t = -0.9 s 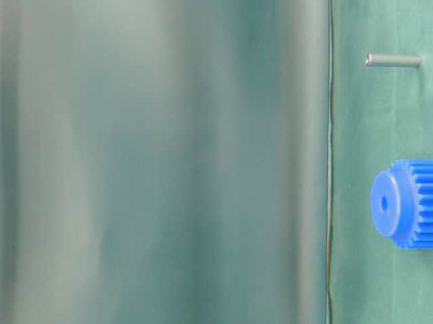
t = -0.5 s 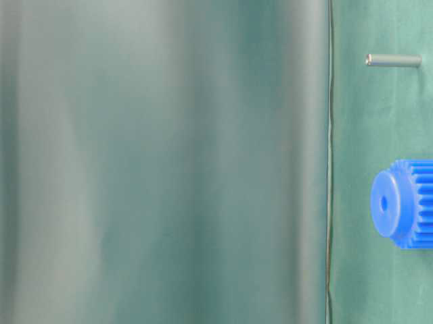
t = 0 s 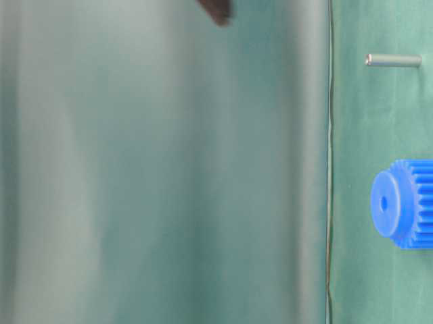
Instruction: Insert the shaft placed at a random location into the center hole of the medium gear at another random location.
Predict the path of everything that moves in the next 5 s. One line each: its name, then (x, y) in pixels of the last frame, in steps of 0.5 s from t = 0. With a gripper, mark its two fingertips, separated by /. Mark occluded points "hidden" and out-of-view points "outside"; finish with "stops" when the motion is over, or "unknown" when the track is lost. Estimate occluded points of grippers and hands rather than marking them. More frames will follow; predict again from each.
silver metal shaft: (394, 60) (394, 60) (394, 60) (394, 60) (392, 61) (343, 63) (326, 74) (326, 137) (324, 188) (325, 200) (344, 201)
black robot gripper: (224, 23)/(228, 16) (330, 56)/(314, 52) (371, 66)/(350, 62) (376, 66)/(365, 63) (374, 66)/(367, 63) (324, 68)/(319, 65) (307, 78)/(303, 74) (307, 142)/(303, 138) (305, 194)/(300, 189) (305, 206)/(301, 202) (324, 207)/(319, 202)

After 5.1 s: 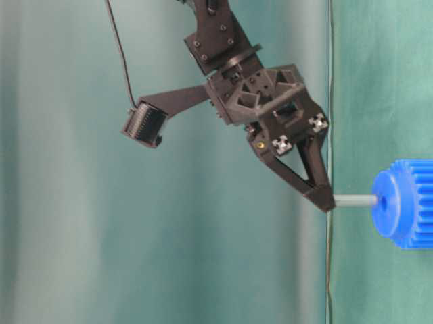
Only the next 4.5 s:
silver metal shaft: (350, 200) (358, 202) (325, 205) (344, 206) (358, 206) (358, 206) (359, 206) (395, 204) (400, 204) (400, 204)
black robot gripper: (329, 207)/(325, 202) (338, 210)/(332, 205) (305, 212)/(300, 207) (323, 213)/(318, 208) (337, 215)/(332, 210) (338, 216)/(333, 210) (339, 216)/(333, 211) (375, 213)/(369, 207) (376, 216)/(364, 207) (368, 221)/(348, 208)

